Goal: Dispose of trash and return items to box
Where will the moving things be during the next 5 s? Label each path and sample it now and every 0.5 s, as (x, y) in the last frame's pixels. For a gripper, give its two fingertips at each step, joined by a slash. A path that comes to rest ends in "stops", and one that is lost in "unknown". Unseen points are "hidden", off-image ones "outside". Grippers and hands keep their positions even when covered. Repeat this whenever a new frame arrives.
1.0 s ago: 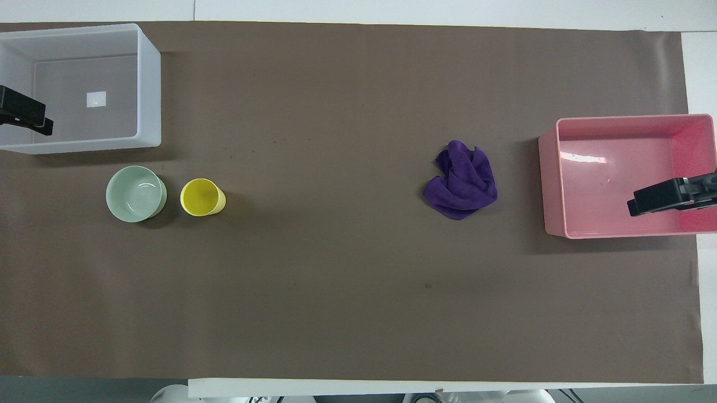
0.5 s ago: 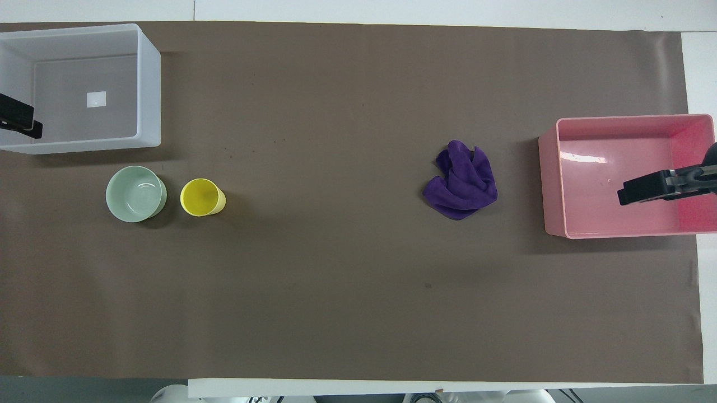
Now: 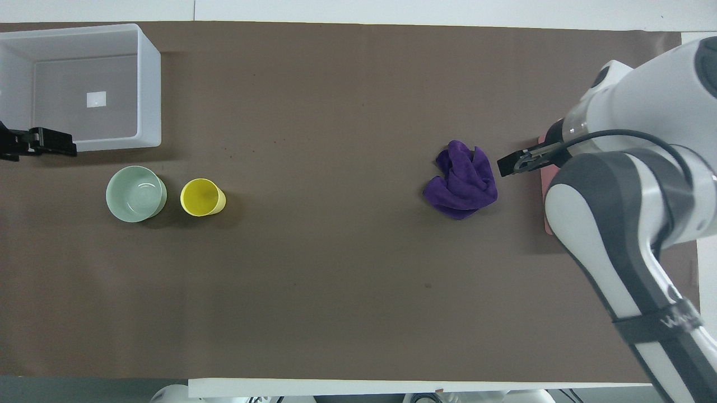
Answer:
pale green bowl: (136, 194) (136, 194) (137, 194) (97, 175) (87, 121) (101, 94) (106, 91) stops
purple cloth: (460, 181) (460, 181) (462, 180) (470, 172) (545, 160) (607, 170) (609, 191) (601, 195) stops
robot's left gripper: (69, 150)/(15, 155) (127, 197)/(86, 203) (124, 199)/(110, 201) (70, 184)/(68, 185) (57, 136)/(55, 136) (87, 105)/(86, 105) (86, 101)/(85, 102) (70, 85)/(43, 99) (153, 189)/(108, 203) (186, 206)/(146, 221) (184, 205)/(168, 212)
robot's right gripper: (552, 157)/(506, 170) (484, 165)/(447, 175) (475, 181)/(449, 187) (469, 174)/(465, 175) (539, 157)/(534, 157) (630, 173)/(626, 174) (618, 194)/(614, 194) (616, 191)/(601, 193) (618, 171)/(578, 179) (569, 164)/(524, 165) (626, 160)/(572, 165)

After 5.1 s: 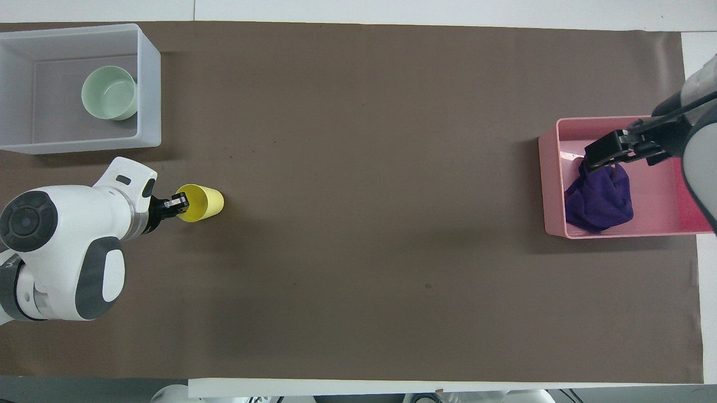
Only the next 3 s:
yellow cup: (199, 203) (182, 148) (88, 76) (107, 84) (102, 89) stops
robot's left gripper: (181, 206)/(172, 210) (157, 157)/(156, 158) (61, 84)/(60, 85) (84, 90)/(83, 90) (86, 87)/(56, 100) (69, 128)/(10, 139) (59, 168)/outside
robot's right gripper: (653, 160)/(595, 167) (715, 172)/(649, 178) (715, 177)/(650, 185) (711, 178)/(646, 186) (696, 178)/(632, 184) (700, 179)/(636, 185) (694, 180)/(630, 186)

